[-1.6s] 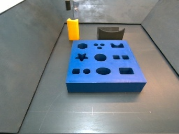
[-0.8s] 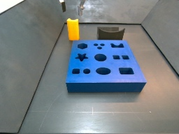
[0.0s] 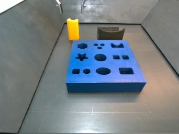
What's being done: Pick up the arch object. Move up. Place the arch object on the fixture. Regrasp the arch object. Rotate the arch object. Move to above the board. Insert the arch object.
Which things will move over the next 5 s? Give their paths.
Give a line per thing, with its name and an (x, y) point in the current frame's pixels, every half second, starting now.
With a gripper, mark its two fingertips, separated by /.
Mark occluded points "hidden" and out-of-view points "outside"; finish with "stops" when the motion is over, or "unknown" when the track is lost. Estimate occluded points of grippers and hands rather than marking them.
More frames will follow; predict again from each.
yellow arch block: (73, 29) (73, 29) (73, 28) (72, 25) (71, 21) (70, 16) (68, 7) (67, 1) hidden hidden hidden
gripper: (82, 14)/(64, 14) (82, 19)/(64, 19) (82, 26)/(65, 26) (77, 30)/(70, 30) (76, 24)/(68, 24) (74, 15)/(66, 15) (73, 5)/(64, 5) outside outside outside outside

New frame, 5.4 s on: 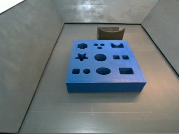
yellow arch block: hidden hidden (106, 0) (111, 0) (116, 4) (119, 15) (121, 22) (121, 28) (120, 34) (119, 38) (118, 42)
gripper: outside outside outside outside (124, 0)/(112, 1) (126, 13)/(115, 15) (130, 30)/(120, 31) (131, 33)/(121, 34) (127, 34)/(117, 35) (123, 36)/(113, 37) (123, 43)/(113, 43)

